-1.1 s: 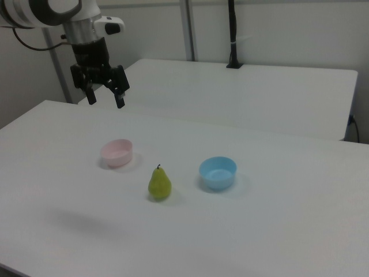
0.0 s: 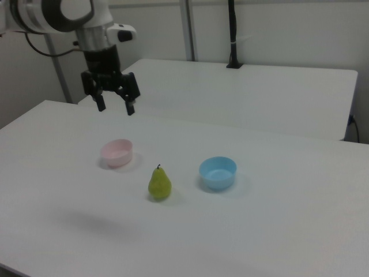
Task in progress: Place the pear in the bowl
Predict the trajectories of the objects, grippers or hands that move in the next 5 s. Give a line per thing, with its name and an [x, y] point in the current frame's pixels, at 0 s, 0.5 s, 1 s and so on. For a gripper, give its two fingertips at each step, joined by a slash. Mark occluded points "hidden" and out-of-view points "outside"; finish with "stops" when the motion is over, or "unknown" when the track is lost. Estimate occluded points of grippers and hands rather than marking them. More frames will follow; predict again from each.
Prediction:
green pear: [160, 184] [160, 184] [159, 184] [159, 183] [158, 183] [151, 168] [142, 149] [132, 130] [126, 133] [120, 141] [114, 149]
gripper: [130, 113]/[103, 110] [159, 134]/[131, 131] [165, 160]/[139, 156] [166, 180]/[144, 174] [168, 188]/[151, 184] [169, 184]/[153, 180] [171, 152]/[155, 148] [147, 132]/[132, 128] [129, 140]/[114, 137] [126, 144]/[112, 142] [124, 153]/[109, 151]

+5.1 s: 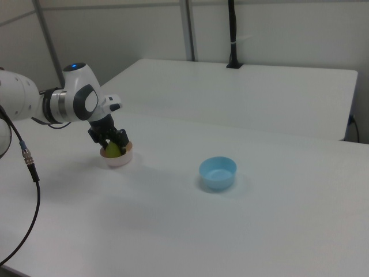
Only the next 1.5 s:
gripper: [123, 153]/[109, 151] [125, 144]/[107, 142] [127, 123]/[107, 120] [127, 110]/[102, 108]

